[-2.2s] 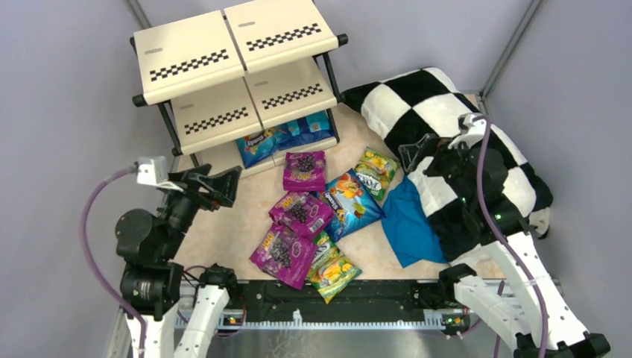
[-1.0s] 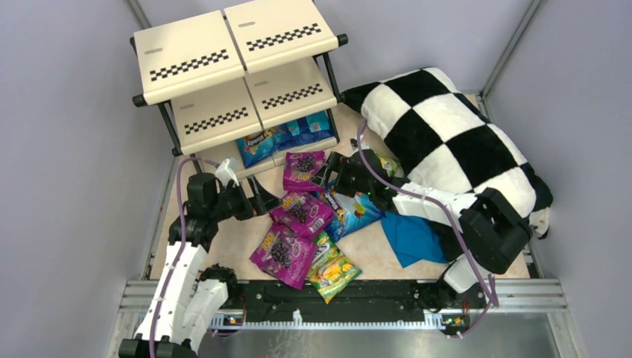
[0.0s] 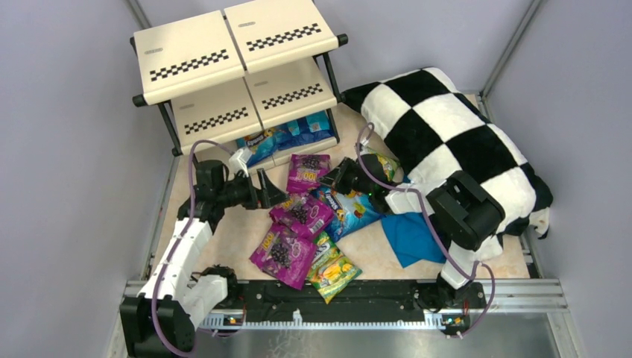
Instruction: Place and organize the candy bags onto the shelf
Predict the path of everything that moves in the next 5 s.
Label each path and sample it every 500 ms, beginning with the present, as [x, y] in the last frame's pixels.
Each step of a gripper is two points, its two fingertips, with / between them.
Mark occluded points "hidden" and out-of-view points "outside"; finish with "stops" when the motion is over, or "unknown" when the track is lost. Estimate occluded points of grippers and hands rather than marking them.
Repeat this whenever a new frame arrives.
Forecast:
purple candy bag: [308, 173] [324, 176] [325, 179] [325, 179] [325, 177] [326, 180] [330, 185] [331, 187] [328, 187] stops
robot's left gripper: [272, 197]/[288, 196] [276, 196]/[291, 197] [311, 179]/[325, 189] [315, 181]/[330, 196] [313, 187]/[325, 197] [323, 195]/[323, 195] [324, 199]/[324, 199] [324, 198]/[324, 198] [325, 198]/[325, 198] [326, 197]/[326, 197] [308, 161]/[326, 180]
robot's right gripper: [318, 180]/[319, 180] [334, 177]/[334, 177] [333, 183]/[333, 183] [330, 179]/[330, 179] [330, 180]/[330, 180] [334, 178]/[341, 182] [329, 177]/[345, 193] [338, 180]/[356, 200] [322, 186]/[337, 207] [322, 181]/[331, 196] [324, 183]/[328, 191]

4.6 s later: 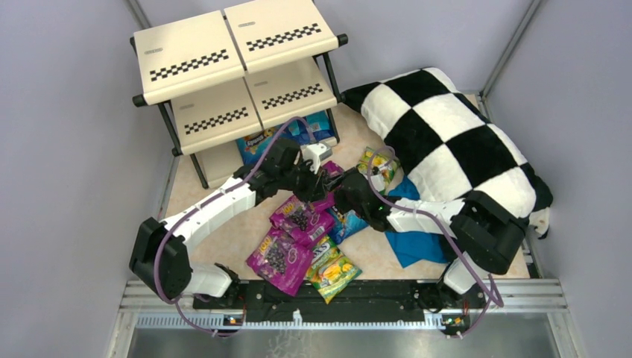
purple candy bag: [325, 186] [324, 185] [321, 157] [317, 129] [306, 101] [300, 82] [302, 83] [301, 82] [297, 80] stops
robot's left gripper: [325, 196]/[327, 198] [306, 142]/[326, 162] [273, 95]/[304, 112] [247, 95]/[281, 107] [244, 98]/[278, 109] stops
robot's right gripper: [322, 182]/[329, 195] [324, 183]/[329, 190] [335, 168]/[339, 174] [324, 126]/[326, 133] [303, 95]/[304, 101] [300, 71]/[304, 87] [316, 85]/[323, 104] [317, 91]/[321, 103] [311, 88]/[313, 95] [307, 86]/[312, 98] [341, 147]/[359, 148]

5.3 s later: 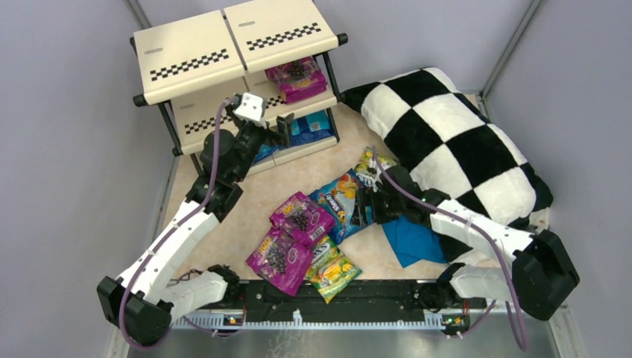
green and yellow candy bag: [331, 268] [331, 268] [331, 268] [339, 235] [347, 201] [313, 200] [301, 205] stops
robot's left gripper: [260, 102]/[292, 113] [279, 108]/[308, 121] [280, 110]/[309, 122] [280, 111]/[309, 122] [278, 110]/[307, 121] [251, 103]/[285, 109] stops
robot's right gripper: [352, 221]/[372, 216] [345, 260]/[361, 259] [340, 267]/[349, 266] [346, 250]/[347, 250] [361, 202]/[361, 202] [313, 200]/[313, 200] [319, 197]/[323, 194] [326, 192]/[346, 191] [318, 196]/[332, 203] [319, 197]/[330, 205] [318, 202]/[322, 204]

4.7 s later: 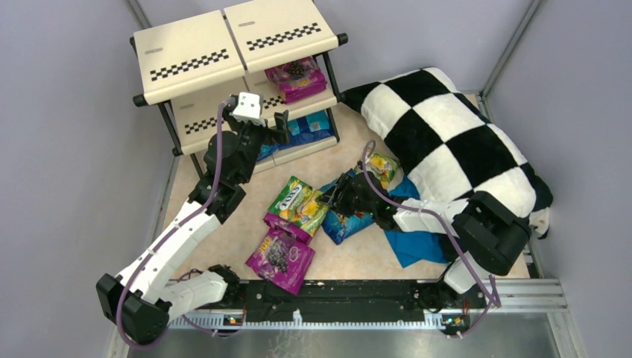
green and yellow candy bag: [299, 206] [307, 202] [350, 164] [356, 80] [339, 34] [317, 28] [294, 21] [286, 21] [287, 21] [291, 20] [293, 20]
robot's left gripper: [252, 104]/[286, 111] [252, 104]/[286, 110] [252, 104]/[285, 110] [241, 106]/[276, 109] stops
robot's right gripper: [318, 199]/[326, 204] [325, 197]/[326, 197] [357, 173]/[358, 173] [386, 67]/[387, 67] [336, 1]/[338, 1] [309, 4]/[310, 4] [308, 5]/[309, 6] [305, 7]/[305, 7] [300, 4]/[309, 10] [312, 7]/[321, 12] [305, 14]/[312, 15]

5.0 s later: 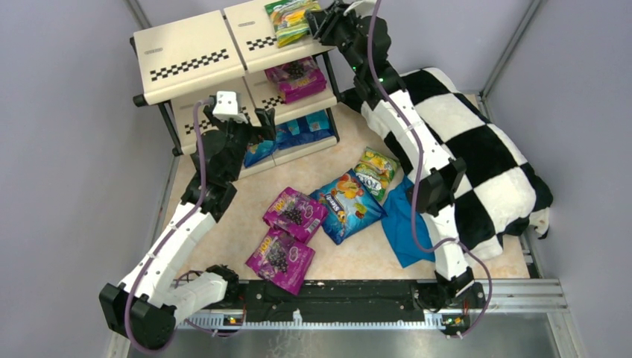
purple candy bag: [295, 215] [295, 215] [295, 215] [295, 215] [295, 215] [295, 215] [295, 215] [295, 215] [292, 199] stops
purple candy bag: [280, 260] [280, 260] [280, 260] [280, 260] [280, 260] [280, 260] [279, 262] [278, 264] [278, 246] stops
robot's right gripper: [304, 15]/[311, 15] [295, 23]/[302, 22] [305, 22]/[332, 23] [312, 34]/[339, 33] [358, 97]/[387, 94] [320, 226]/[340, 217] [292, 265]/[313, 260] [292, 261]/[305, 262] [295, 220]/[310, 222] [299, 249]/[317, 250] [295, 238]/[311, 240]

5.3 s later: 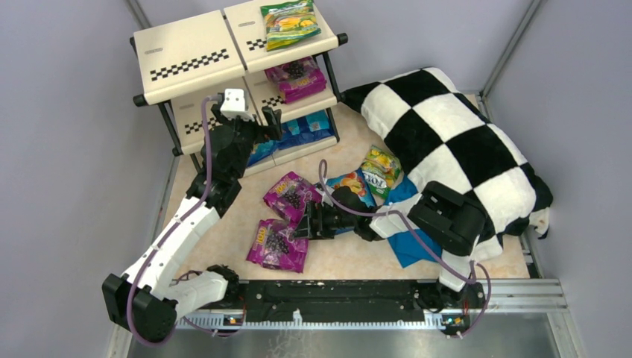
purple candy bag: [278, 245] [273, 248] [274, 242] [275, 236] [269, 212] [253, 165] [237, 118] [237, 97] [244, 94] stops
robot's left gripper: [247, 108]/[279, 110] [247, 108]/[279, 110] [246, 108]/[278, 110] [233, 105]/[266, 106] [213, 104]/[248, 101] [204, 104]/[239, 99] [200, 103]/[233, 97] [207, 103]/[238, 98] stops
robot's right gripper: [291, 236]/[305, 237] [285, 244]/[292, 245] [290, 244]/[295, 246] [293, 237]/[296, 239] [276, 199]/[279, 200] [258, 132]/[261, 134] [241, 106]/[244, 109] [243, 97]/[246, 100] [246, 94]/[252, 99] [247, 99]/[262, 109] [272, 128]/[289, 131]

